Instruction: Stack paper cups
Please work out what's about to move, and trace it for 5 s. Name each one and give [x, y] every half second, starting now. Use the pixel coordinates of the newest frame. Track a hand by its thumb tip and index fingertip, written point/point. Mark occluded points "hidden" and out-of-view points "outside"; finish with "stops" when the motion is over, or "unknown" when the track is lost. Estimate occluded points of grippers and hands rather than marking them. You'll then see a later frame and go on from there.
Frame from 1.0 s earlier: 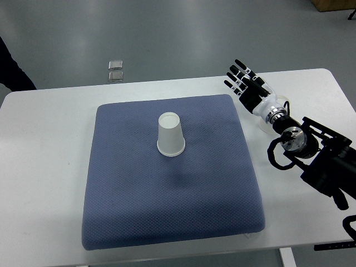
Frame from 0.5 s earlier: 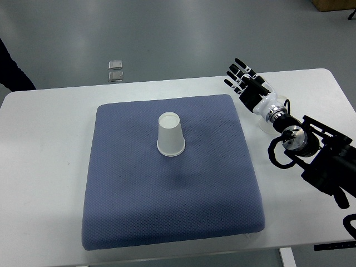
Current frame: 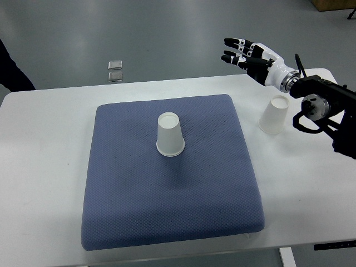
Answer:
white paper cup: [274, 116] [274, 116] [274, 116] [274, 116] [274, 116] [274, 116] [274, 116] [275, 116] [274, 105] [267, 77] [239, 61]
black and white robot hand: [249, 53]/[225, 40] [263, 64]/[239, 50] [277, 75]/[252, 60] [284, 86]/[261, 70] [281, 96]/[264, 79] [277, 107]/[266, 89] [276, 114]/[269, 95] [279, 116]/[272, 97] [280, 105]/[273, 85] [274, 77]/[265, 56] [246, 59]/[234, 37]

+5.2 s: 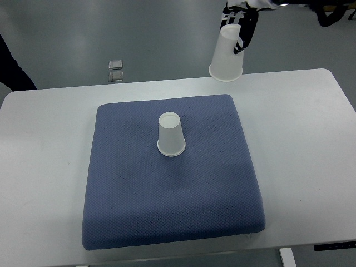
white paper cup: [228, 54] [191, 78] [170, 94] [170, 99] [172, 103] [172, 107] [172, 115] [172, 123] [170, 128] [172, 134] [172, 134]
black and white robot hand: [235, 52]/[221, 30] [199, 76]/[184, 54] [178, 92]/[162, 71] [178, 97]/[163, 77] [179, 102]/[165, 82] [180, 106]/[166, 86] [180, 114]/[167, 94] [178, 123]/[166, 103] [169, 122]/[156, 102] [153, 90]/[143, 67] [202, 68]/[188, 46]

